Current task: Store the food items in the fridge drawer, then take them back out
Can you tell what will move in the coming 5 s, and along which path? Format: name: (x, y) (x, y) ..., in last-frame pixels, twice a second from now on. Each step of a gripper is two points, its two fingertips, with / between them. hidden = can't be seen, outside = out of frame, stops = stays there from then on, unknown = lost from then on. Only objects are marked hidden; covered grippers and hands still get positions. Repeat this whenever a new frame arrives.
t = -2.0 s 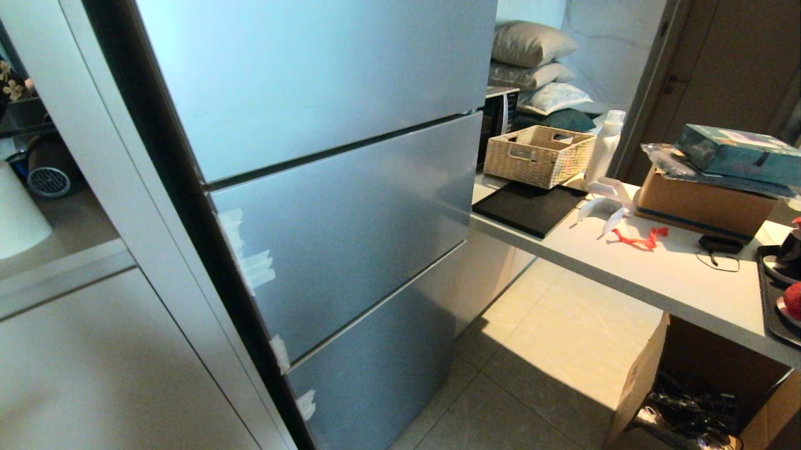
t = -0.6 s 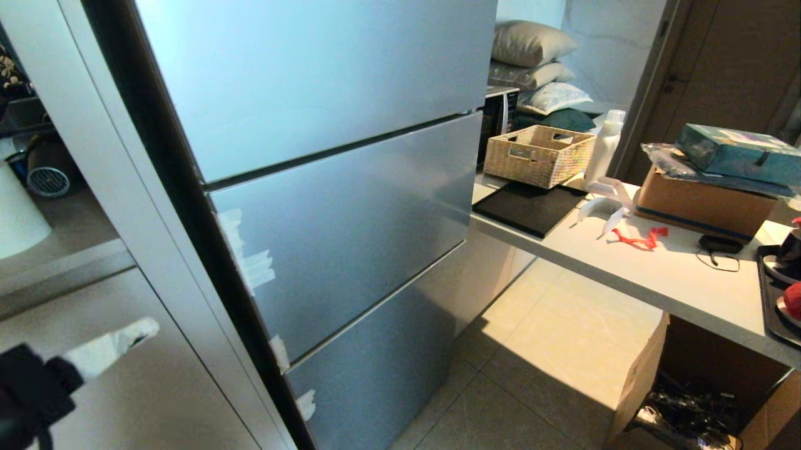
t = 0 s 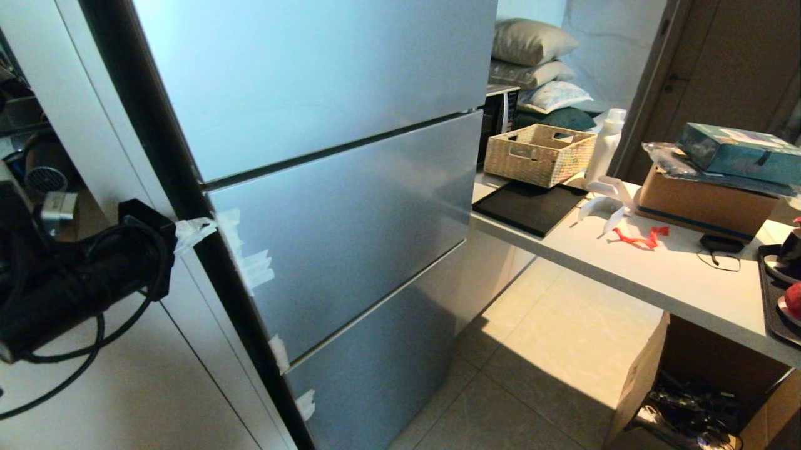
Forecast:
silver fridge door with tape: (359, 225) (359, 225) (359, 225) (360, 225) (365, 232) (375, 241) (441, 253) (545, 262) (598, 241) (610, 218) (611, 220)
robot's left gripper: (200, 222)/(201, 220) (193, 222)/(193, 220) (193, 213)/(193, 211) (216, 223)/(216, 221) (239, 236)/(240, 234) (257, 254)/(257, 252) (254, 302)/(254, 300) (203, 257)/(204, 255) (33, 357)/(37, 356) outside outside

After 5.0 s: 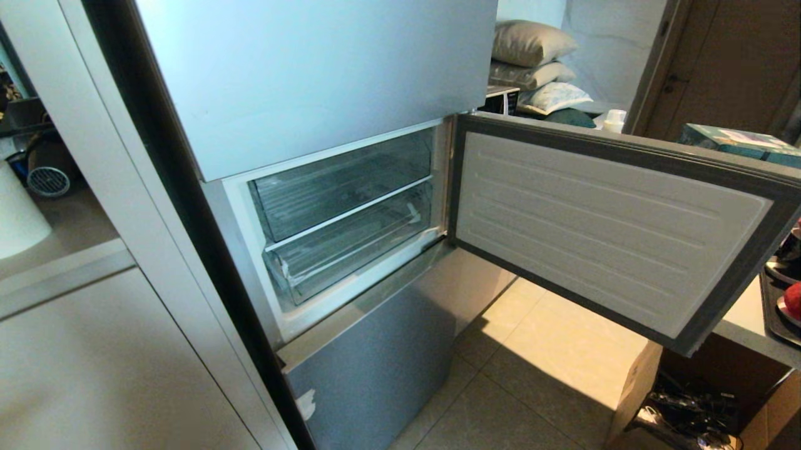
silver fridge door with tape: (611, 220) (609, 223) (708, 256) (776, 278) hidden hidden hidden hidden hidden hidden hidden
clear plastic fridge drawer: (350, 240) (350, 241) (447, 234) (549, 243) (595, 255) (642, 267) (682, 278) stops
robot's right gripper: outside outside outside outside outside outside (729, 363)/(731, 363) (633, 324)/(635, 324) (586, 314)/(616, 313) (572, 295)/(614, 295) (566, 283)/(613, 284)

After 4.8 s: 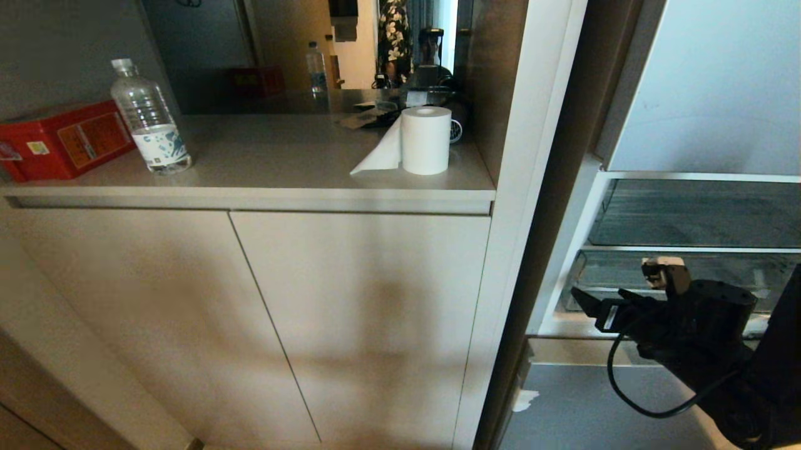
clear plastic fridge drawer: (682, 278) (682, 278) (682, 278) (682, 278) (682, 278) (685, 282) (696, 295) stops
robot's right gripper: (569, 287)/(614, 287) (564, 280)/(611, 281) (563, 276)/(611, 279) (567, 273)/(602, 275) (573, 269)/(575, 269) (576, 279)/(578, 279) (592, 312)/(600, 312) (606, 331)/(644, 332) (634, 285)/(689, 290) (634, 250)/(695, 257) (621, 256)/(680, 262)

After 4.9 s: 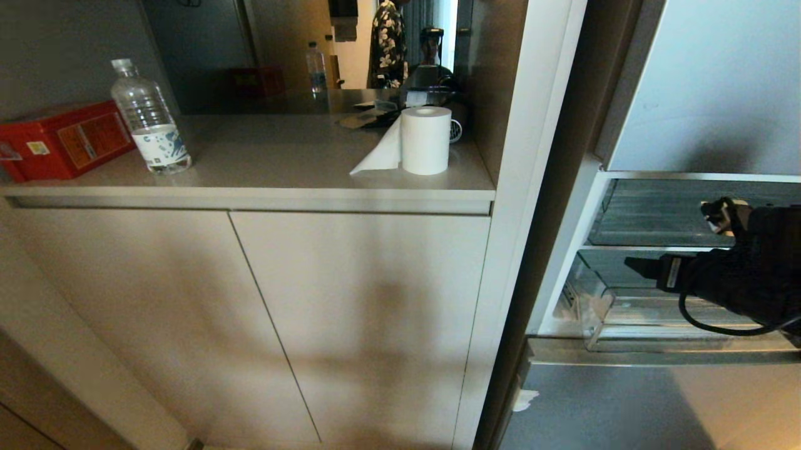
clear plastic fridge drawer: (698, 297) (703, 305) (708, 313) (711, 317) (712, 319) (712, 319) (715, 323) (718, 328) (722, 333) stops
robot's right gripper: (623, 256)/(682, 262) (610, 260)/(667, 265) (621, 288)/(680, 291) (662, 307)/(733, 312) (683, 314)/(760, 321) (678, 292)/(750, 299) (654, 298)/(718, 304) (662, 327)/(728, 334) (673, 315)/(740, 323) (737, 309)/outside outside

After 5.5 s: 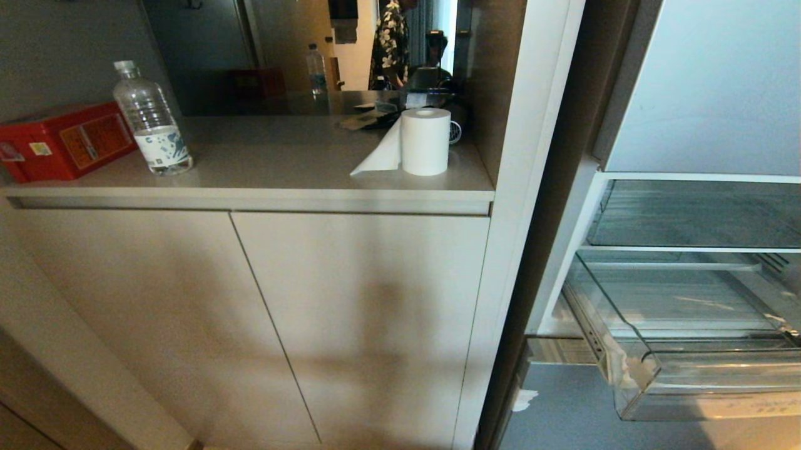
clear plastic fridge drawer: (722, 334) (722, 334) (690, 325) (596, 301) (483, 273) (464, 267) stops

